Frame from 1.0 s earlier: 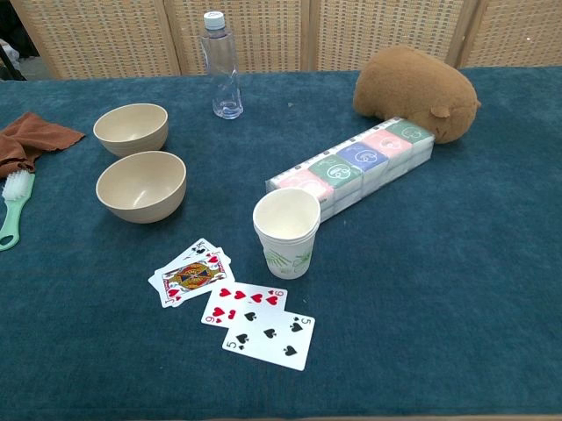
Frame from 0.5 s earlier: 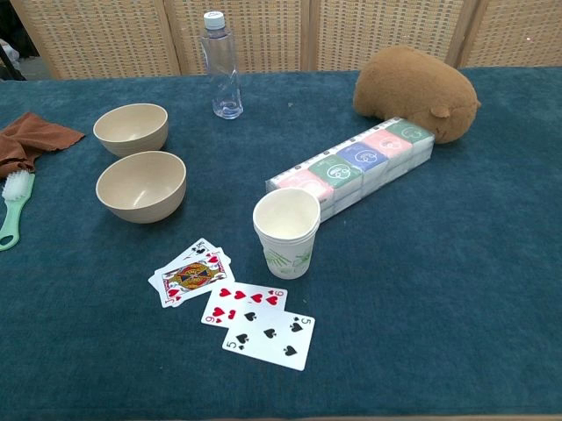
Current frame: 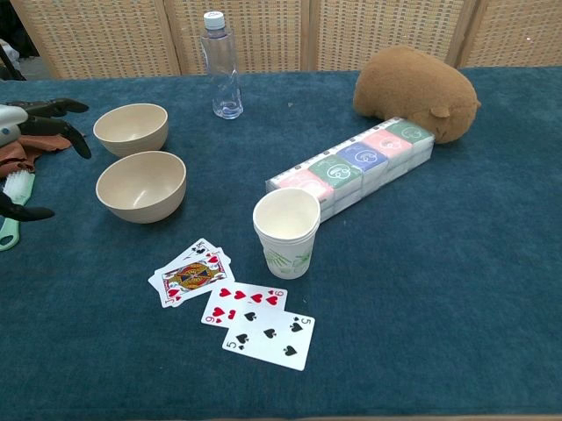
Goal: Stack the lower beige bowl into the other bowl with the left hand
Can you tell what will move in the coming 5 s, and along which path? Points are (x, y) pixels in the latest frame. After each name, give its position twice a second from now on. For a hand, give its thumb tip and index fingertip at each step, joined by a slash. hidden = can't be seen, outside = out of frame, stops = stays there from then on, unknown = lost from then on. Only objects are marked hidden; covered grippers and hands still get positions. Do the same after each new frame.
beige bowl: (141, 187) (141, 187) (153, 182) (139, 142) (104, 80) (95, 85) (115, 101) (126, 125) stops
left robot hand: (53, 213)/(89, 157) (118, 218)/(134, 195) (125, 208)/(133, 193) (111, 169)/(115, 156) (84, 106)/(84, 88) (79, 103)/(78, 86) (99, 120)/(99, 104) (100, 128)/(117, 92) (69, 138)/(88, 82) (65, 161)/(88, 101) (73, 182)/(97, 123)

